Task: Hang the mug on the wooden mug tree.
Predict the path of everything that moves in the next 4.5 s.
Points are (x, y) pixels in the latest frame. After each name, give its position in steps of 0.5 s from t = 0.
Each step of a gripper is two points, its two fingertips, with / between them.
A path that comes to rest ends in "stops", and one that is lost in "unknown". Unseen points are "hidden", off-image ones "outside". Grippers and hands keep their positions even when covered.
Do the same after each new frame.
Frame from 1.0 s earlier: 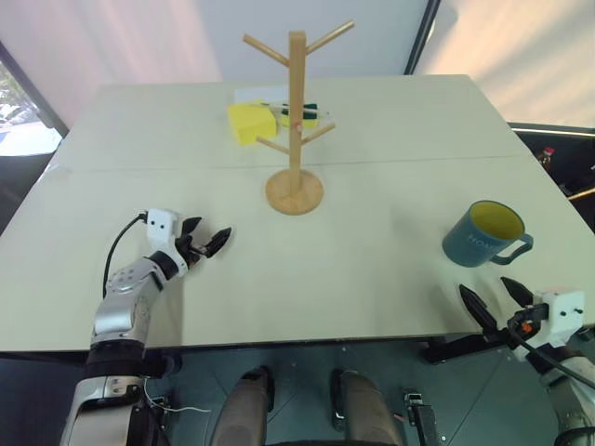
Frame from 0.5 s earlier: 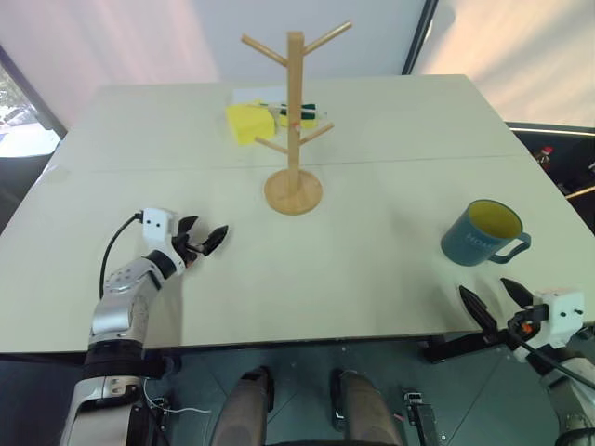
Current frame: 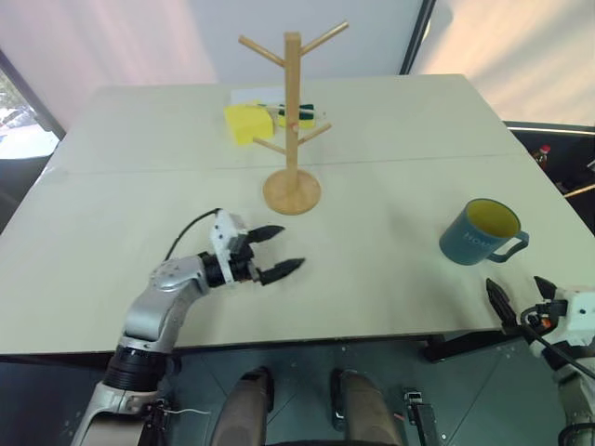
blue mug with yellow interior: (482, 232) (482, 232) (482, 234) (460, 236) (358, 200) (285, 162) (263, 150) (261, 157) (255, 154) (274, 159)
left gripper: (284, 228)/(305, 259) (317, 242)/(332, 283) (318, 242)/(333, 286) (304, 234)/(322, 275) (251, 196)/(276, 230) (215, 180)/(244, 208) (206, 171)/(237, 199) (206, 170)/(237, 197) (205, 167)/(237, 195) (195, 172)/(228, 193)
right gripper: (487, 278)/(535, 276) (494, 262)/(543, 266) (492, 252)/(533, 253) (481, 242)/(493, 236) (384, 183)/(389, 174) (304, 152)/(310, 143) (281, 139)/(287, 130) (275, 144)/(281, 136) (272, 145)/(279, 134) (315, 154)/(342, 127)

